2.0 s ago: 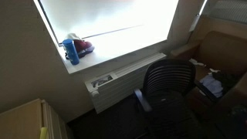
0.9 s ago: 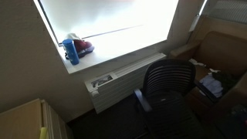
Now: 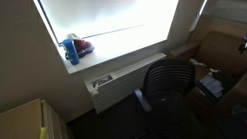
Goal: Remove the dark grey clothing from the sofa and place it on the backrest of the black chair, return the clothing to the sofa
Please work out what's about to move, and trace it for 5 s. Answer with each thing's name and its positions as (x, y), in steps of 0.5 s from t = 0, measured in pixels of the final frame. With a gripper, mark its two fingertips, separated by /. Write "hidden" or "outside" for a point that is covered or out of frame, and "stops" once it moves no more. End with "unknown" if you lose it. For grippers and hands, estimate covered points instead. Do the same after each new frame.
gripper: outside/(241, 53) outside/(237, 55) (240, 68)/(230, 64) (240, 70)/(231, 65) (234, 74)/(227, 69) (231, 77)/(226, 71) (234, 79)/(230, 76) (233, 75)/(232, 75) (230, 58)/(230, 58) (233, 62)/(230, 60) (238, 75)/(231, 73)

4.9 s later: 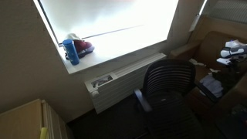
gripper: (237, 74)/(230, 71) (236, 75)/(230, 72) (235, 77)/(230, 72) (236, 80)/(231, 76) (235, 81)/(233, 78) (231, 67)/(231, 67) (232, 61)/(232, 59) (230, 72)/(227, 68) (229, 77)/(223, 72) (231, 78)/(225, 73) (232, 81)/(227, 78)

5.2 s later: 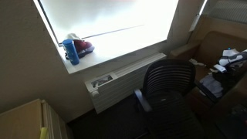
gripper: (231, 81)/(227, 78) (227, 73)/(226, 73) (229, 56)/(229, 55) (227, 67)/(224, 64) (228, 73)/(222, 69) (229, 76)/(222, 72) (233, 79)/(228, 75) (234, 80)/(230, 75) (233, 83)/(230, 77) (233, 84)/(231, 81) (232, 77)/(232, 76)

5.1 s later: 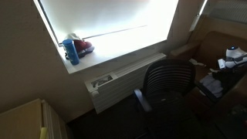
dark grey clothing: (226, 79) (227, 74) (228, 64) (226, 48) (226, 42) (217, 45) (207, 49) (198, 47) (195, 48) (185, 42) (167, 44)
gripper: (232, 73)/(232, 73) (233, 61)/(233, 61) (235, 43)/(235, 43) (244, 26)/(244, 25) outside outside (219, 27)/(219, 27) (210, 24)/(209, 24) (206, 24)/(206, 24) (194, 15)/(194, 14) (175, 5)/(175, 4)

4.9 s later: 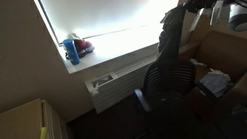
dark grey clothing: (170, 39) (159, 57) (164, 59) (171, 60) (163, 71) (154, 81) stops
gripper: (179, 8)/(179, 7) (173, 24)/(173, 23) (189, 19)/(189, 19) (197, 26)/(197, 25) (197, 33)/(197, 30) (197, 33)/(197, 30) (196, 34)/(197, 30) (190, 71)/(186, 65) (182, 92)/(176, 88) (174, 79)/(169, 76) (169, 78)/(165, 76)

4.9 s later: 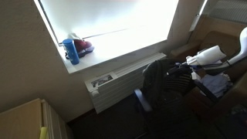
dark grey clothing: (154, 81) (154, 81) (154, 81) (154, 81) (154, 81) (153, 81) (152, 80) (163, 43) (188, 14) (210, 6) (226, 3)
gripper: (169, 78)/(165, 76) (169, 80)/(164, 78) (166, 80)/(161, 79) (167, 79)/(163, 80) (163, 81)/(161, 81) (160, 81)/(160, 81) (158, 72)/(158, 72) (171, 13)/(171, 13) outside outside outside

